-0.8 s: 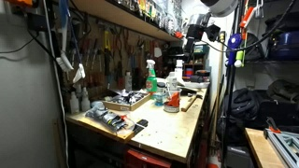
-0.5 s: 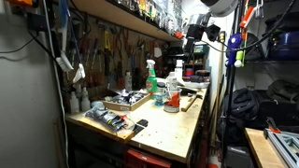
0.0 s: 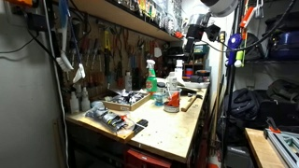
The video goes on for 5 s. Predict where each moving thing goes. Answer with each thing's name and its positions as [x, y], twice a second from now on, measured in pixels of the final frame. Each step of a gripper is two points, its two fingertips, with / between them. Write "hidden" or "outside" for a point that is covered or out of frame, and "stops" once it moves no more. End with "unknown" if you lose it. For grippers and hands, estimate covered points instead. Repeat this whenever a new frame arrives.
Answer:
red tape dispenser: [173, 101] [173, 101] [173, 101] [173, 101] [173, 101] [173, 101] [173, 101] [173, 101] [175, 101] [176, 85] [165, 82]
gripper: [187, 64]/[185, 62] [188, 64]/[185, 64] [196, 75]/[195, 78] [195, 82]/[200, 83] [187, 83]/[185, 86] [181, 87]/[176, 92] [179, 91]/[173, 96] [180, 93]/[174, 97] [181, 96]/[177, 99] [182, 79]/[179, 80] [186, 78]/[182, 76]

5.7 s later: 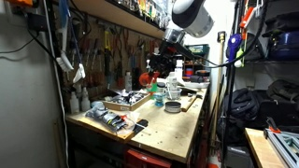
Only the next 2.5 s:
red tape dispenser: [148, 78] [154, 91] [153, 96] [150, 100] [144, 102] [141, 105]
gripper: [158, 78]/[150, 77] [163, 90]/[156, 91] [162, 94]/[155, 95] [160, 98]/[153, 99] [153, 99]/[145, 101] [149, 102]/[141, 104]

